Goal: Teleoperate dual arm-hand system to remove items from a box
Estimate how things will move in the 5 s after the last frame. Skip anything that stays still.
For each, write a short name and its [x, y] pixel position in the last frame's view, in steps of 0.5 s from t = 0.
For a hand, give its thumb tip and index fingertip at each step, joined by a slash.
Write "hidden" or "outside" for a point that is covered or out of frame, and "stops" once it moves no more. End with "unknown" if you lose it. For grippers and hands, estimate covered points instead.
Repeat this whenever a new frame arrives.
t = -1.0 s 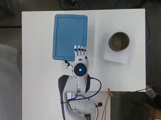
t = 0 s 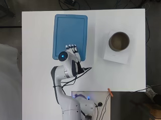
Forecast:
blue plastic lid: [70, 37] [71, 35] [72, 29] [74, 22] [64, 19] [55, 23] [51, 40] [44, 45] [36, 49] [30, 53] [30, 53]
five-fingered robot hand: [64, 59]/[67, 46] [67, 58]/[68, 47] [67, 46]/[68, 35] [68, 34]/[68, 24] [59, 26]/[55, 20] [54, 25]/[46, 20] [56, 36]/[50, 30] [59, 41]/[56, 34] [62, 46]/[63, 38] [64, 49]/[69, 41] [65, 48]/[68, 39]

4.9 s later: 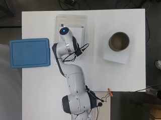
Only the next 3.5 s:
red and white snack packet: hidden hidden hidden [72, 38] [88, 35] [124, 40] [119, 46] [120, 46]
five-fingered robot hand: [65, 48]/[68, 39] [65, 47]/[68, 38] [66, 45]/[68, 36] [71, 41]/[72, 33] [89, 37]/[91, 28] [128, 43]/[129, 35] [126, 44]/[126, 35] [128, 31]/[134, 13]

